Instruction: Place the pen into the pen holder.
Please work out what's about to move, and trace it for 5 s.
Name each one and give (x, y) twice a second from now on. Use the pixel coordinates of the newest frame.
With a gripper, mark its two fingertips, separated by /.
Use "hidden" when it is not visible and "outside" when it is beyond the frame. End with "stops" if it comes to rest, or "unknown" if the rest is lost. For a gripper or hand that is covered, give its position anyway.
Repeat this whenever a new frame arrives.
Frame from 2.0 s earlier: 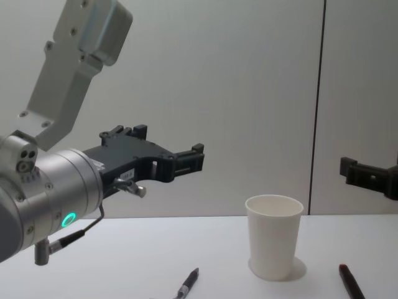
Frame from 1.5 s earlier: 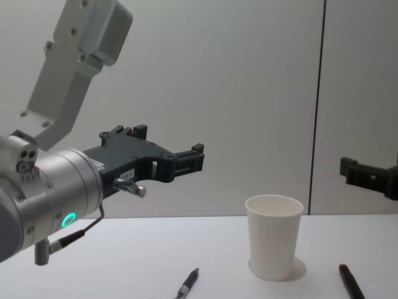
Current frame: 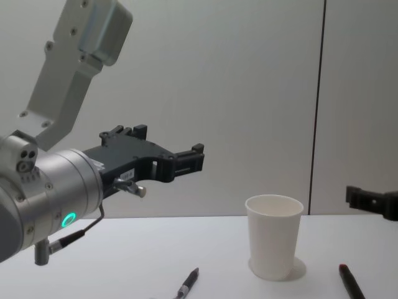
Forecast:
black marker with red ends: (357, 295) (357, 295) (357, 295) (357, 295) (357, 295) (356, 287) (354, 274) (351, 246) (346, 193) (329, 147) (302, 117)
right gripper: (350, 192)/(397, 194) (356, 225)/(397, 226) (350, 256)/(397, 257) (341, 278)/(387, 278) (338, 292)/(372, 292) (340, 286)/(363, 286) (343, 272)/(358, 270) (344, 244)/(357, 241) (341, 195)/(356, 190) (325, 151)/(340, 146) (298, 121)/(313, 116)

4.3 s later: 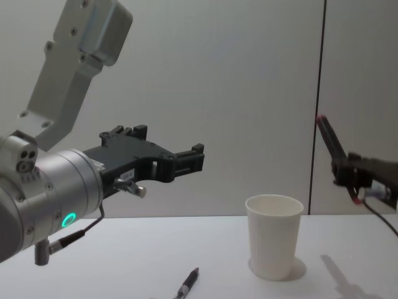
black marker with red ends: (340, 159) (312, 129) (289, 127) (271, 144) (263, 165) (260, 190) (257, 214) (264, 221) stops
right gripper: (335, 163)/(351, 158) (309, 133)/(324, 128) (286, 132)/(300, 126) (269, 149)/(282, 143) (260, 157)/(277, 151) (256, 159)/(280, 152) (252, 162)/(283, 153) (246, 164)/(289, 153) (247, 153)/(290, 146) (257, 137)/(302, 135) (286, 123)/(336, 123)

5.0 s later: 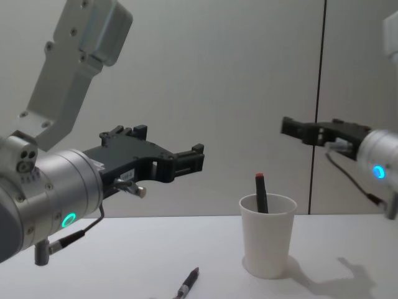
black and silver ballpoint pen: (180, 295) (180, 295) (180, 295) (180, 295) (180, 295) (180, 295) (180, 295) (180, 295) (181, 296) (183, 297) (190, 298)
left gripper: (142, 129)/(199, 148) (142, 129)/(199, 148) (142, 129)/(199, 148) (142, 130)/(198, 149) (137, 152)/(192, 167) (135, 196)/(186, 208) (133, 242)/(183, 253) (133, 280)/(181, 291) (136, 295)/(182, 298) (147, 298)/(185, 298) (161, 298)/(189, 298)
right gripper: (286, 123)/(336, 123) (326, 137)/(375, 140) (360, 153)/(397, 158) (375, 166)/(397, 169) (379, 170)/(397, 173) stops

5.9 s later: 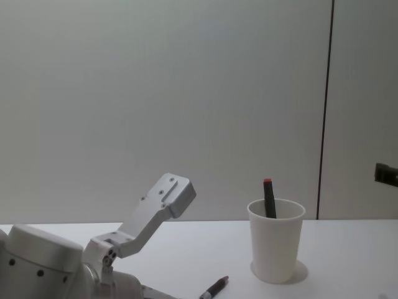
black marker with red ends: (272, 226) (265, 222) (260, 220) (263, 221) stops
black and silver ballpoint pen: (201, 298) (176, 269) (148, 237) (109, 200) (75, 170) (67, 138) (79, 118) (95, 111) (111, 106) (126, 102) (155, 103)
white paper cup: (275, 240) (269, 237) (264, 234) (267, 235) stops
left gripper: (188, 298)/(195, 298) (166, 269)/(175, 272) (140, 236)/(150, 242) (99, 199)/(110, 205) (67, 167)/(78, 175) (57, 137)/(69, 145) (66, 120)/(79, 128) (81, 114)/(94, 123) (95, 110)/(107, 119) (109, 106)/(121, 116) (137, 107)/(148, 118)
right gripper: (379, 170)/(397, 173) (380, 171)/(397, 174) (381, 171)/(397, 174) (381, 171)/(397, 174) (381, 171)/(397, 174) (381, 171)/(397, 174) (380, 171)/(397, 174) (364, 161)/(390, 163) (339, 143)/(376, 145) (315, 126)/(362, 126) (305, 117)/(349, 118)

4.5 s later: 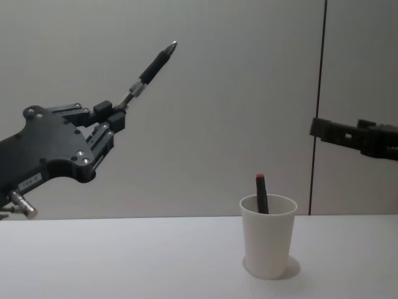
black and silver ballpoint pen: (126, 102) (155, 103) (183, 103) (188, 103) (192, 103) (196, 103) (196, 103) (196, 103) (196, 100) (201, 85) (207, 73)
left gripper: (109, 106)/(121, 116) (137, 107)/(148, 118) (165, 108)/(175, 120) (169, 109)/(179, 120) (173, 109)/(183, 121) (177, 109)/(186, 121) (177, 109)/(186, 121) (177, 109)/(186, 121) (177, 107)/(186, 119) (176, 105)/(190, 124) (170, 98)/(199, 135)
right gripper: (315, 126)/(362, 126) (305, 117)/(349, 118) (295, 108)/(336, 110) (278, 93)/(315, 102) (261, 79)/(293, 95) (244, 65)/(272, 88) (225, 61)/(250, 86) (222, 68)/(234, 82) (226, 67)/(231, 74) (231, 53)/(235, 60) (234, 45)/(238, 51)

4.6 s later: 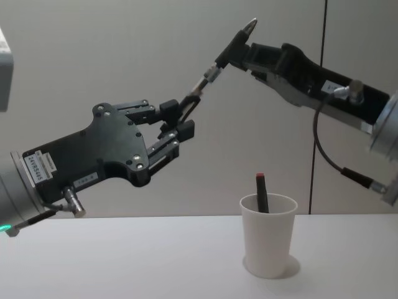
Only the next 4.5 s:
black and silver ballpoint pen: (203, 82) (208, 71) (220, 73) (252, 82) (282, 94) (294, 116) (293, 135) (288, 173) (282, 216) (272, 221)
left gripper: (176, 105)/(191, 126) (169, 96)/(201, 137) (165, 93)/(204, 142) stops
right gripper: (232, 50)/(236, 56) (235, 44)/(239, 49) (246, 46)/(249, 52) (273, 58)/(277, 62) (300, 73)/(305, 75) (304, 99)/(311, 98) (299, 117)/(307, 116) (290, 130)/(303, 128) (280, 141)/(298, 140) (271, 142)/(308, 141)

